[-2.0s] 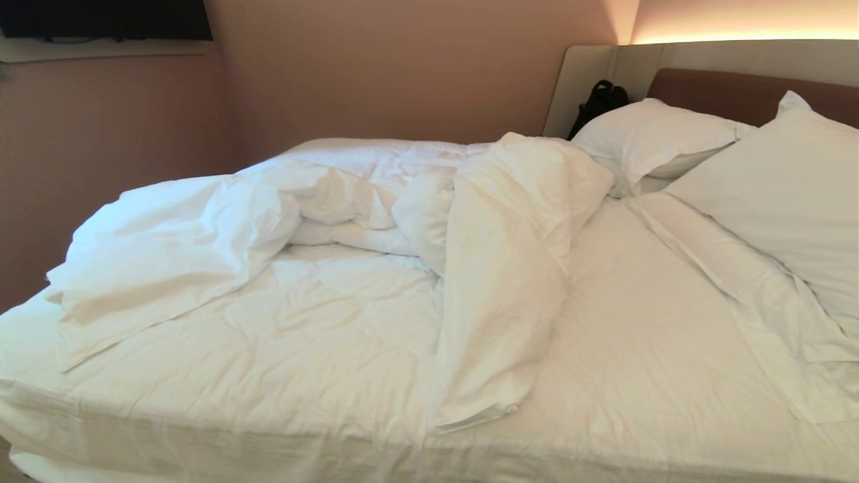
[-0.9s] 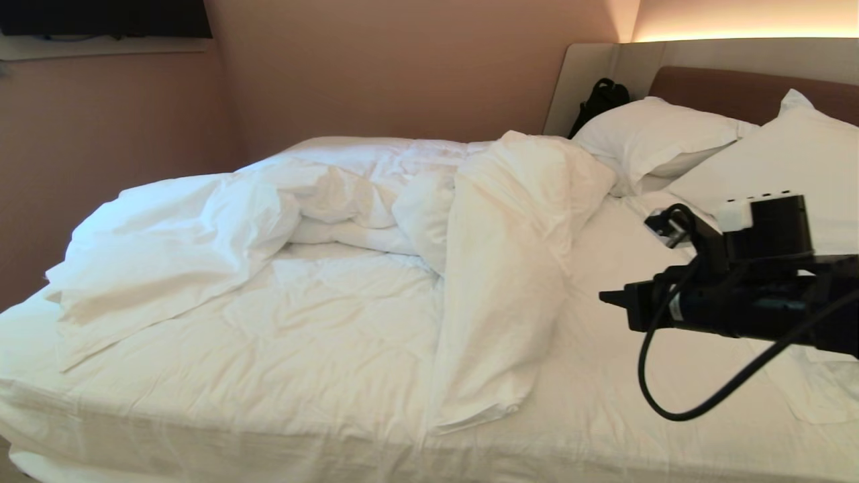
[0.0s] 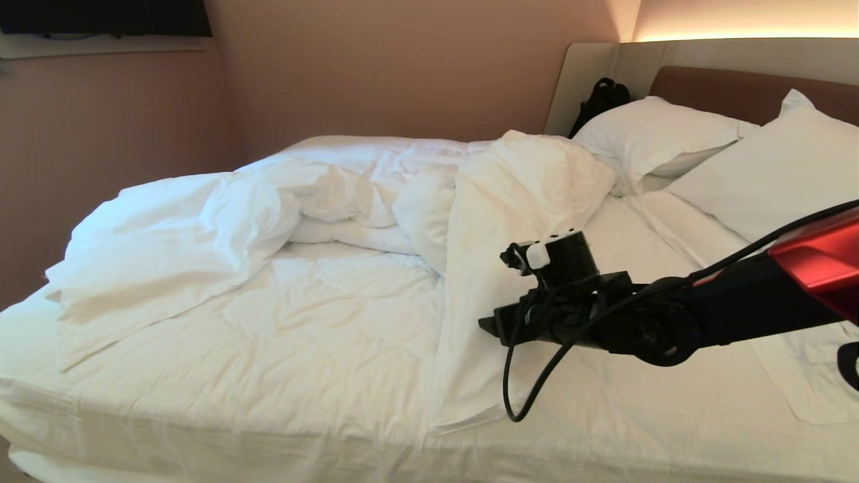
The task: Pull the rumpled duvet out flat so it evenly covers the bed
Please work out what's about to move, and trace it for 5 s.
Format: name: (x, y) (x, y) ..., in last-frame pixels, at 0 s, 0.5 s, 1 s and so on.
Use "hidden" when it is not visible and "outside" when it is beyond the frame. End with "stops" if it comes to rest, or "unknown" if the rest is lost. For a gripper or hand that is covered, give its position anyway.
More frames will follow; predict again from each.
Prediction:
robot's right gripper: (511, 315) (499, 327) (490, 338) (504, 310) (577, 245) (579, 269) (568, 280) (594, 281) (581, 287) (562, 292) (547, 304)

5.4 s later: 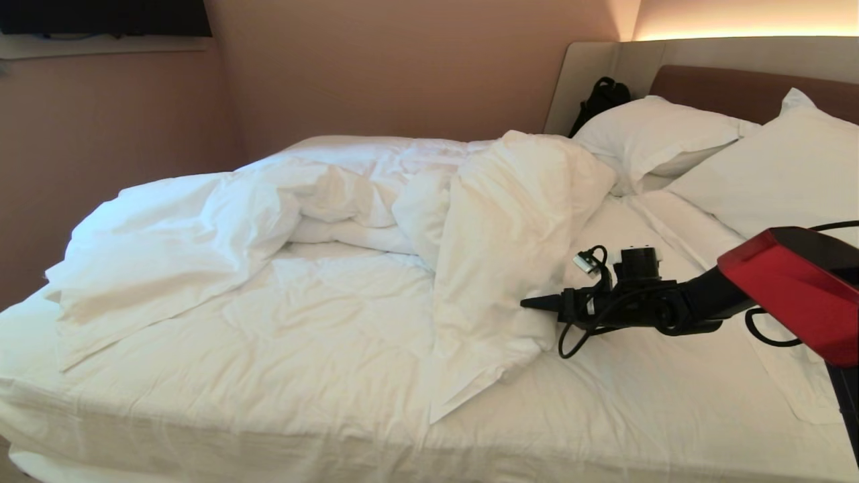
white duvet: (358, 235) (361, 235) (368, 235) (419, 234) (492, 227) (481, 219) (484, 226) (496, 242) (503, 251) (511, 266) (487, 272)
robot's right gripper: (541, 310) (538, 307) (560, 267) (656, 212) (835, 160) (821, 72) outside stops

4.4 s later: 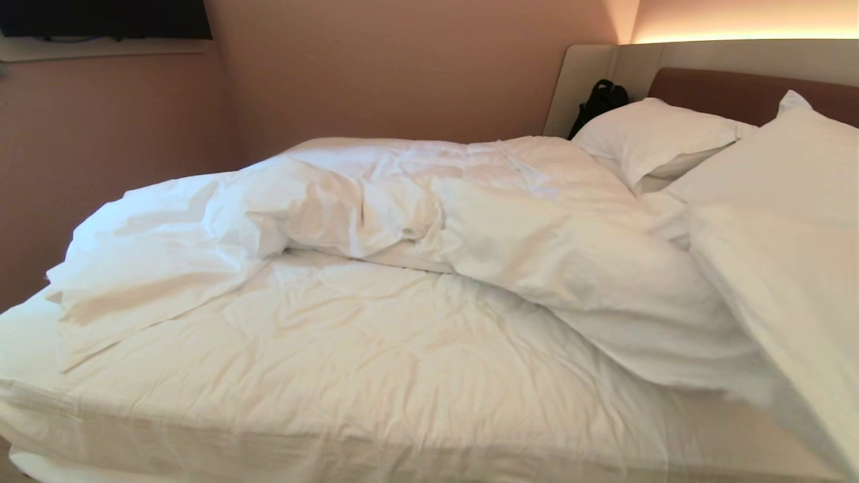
white duvet: (515, 264) (492, 271) stops
robot's right gripper: outside outside outside (771, 230) (686, 270) (631, 285) (579, 299) (554, 309) (551, 325) (556, 328) (559, 324)

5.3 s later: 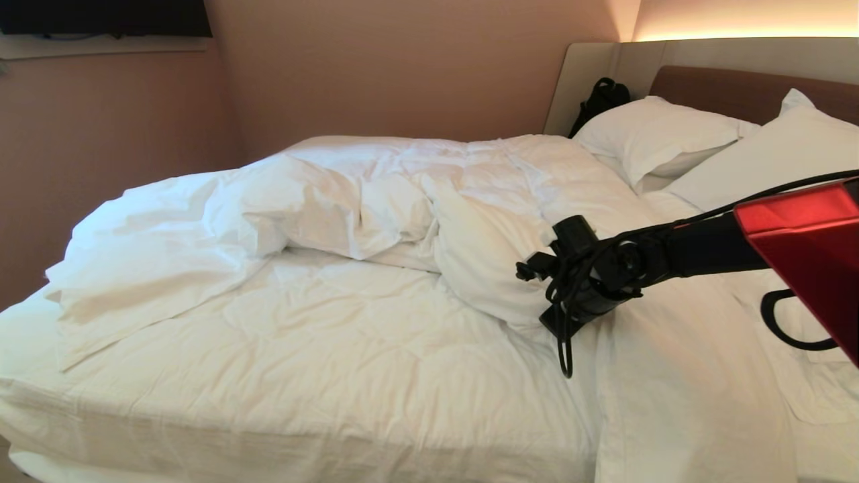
white duvet: (486, 270) (486, 275) (486, 280) (488, 285) (492, 288) (494, 291) (496, 296) stops
robot's right gripper: (563, 316) (593, 326) (645, 373) (683, 409) (734, 458) outside outside (749, 424) (759, 379) (852, 325) outside

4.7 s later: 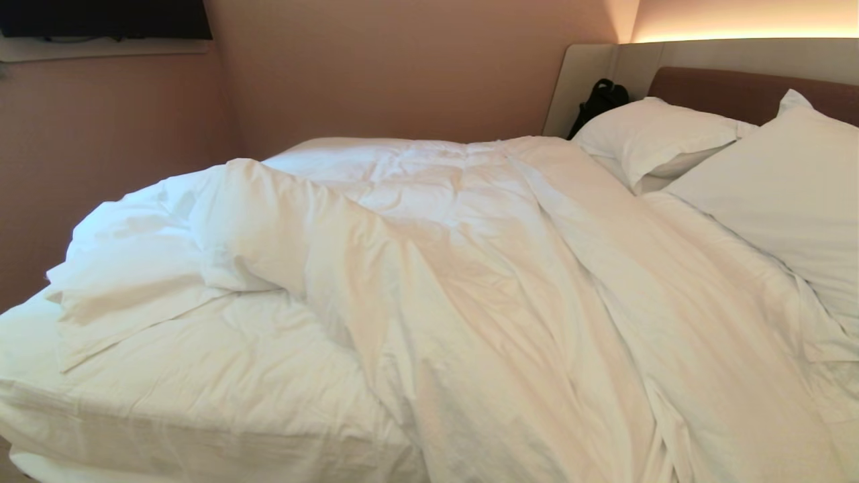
robot's right gripper: outside outside outside outside (796, 347) (794, 346) (771, 366) (718, 380) (682, 399) (668, 379) (697, 361)

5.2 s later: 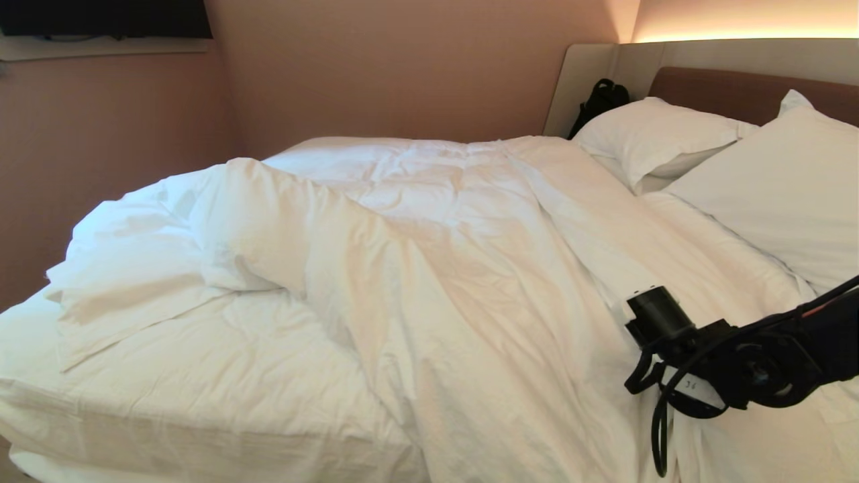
white duvet: (497, 298) (497, 298) (506, 298) (529, 293) (533, 288) (531, 285) (530, 286) (526, 293) (517, 295) (507, 297) (497, 298)
robot's right gripper: (709, 358) (715, 354) (785, 292) outside outside outside outside outside (841, 264) (799, 317) (756, 373)

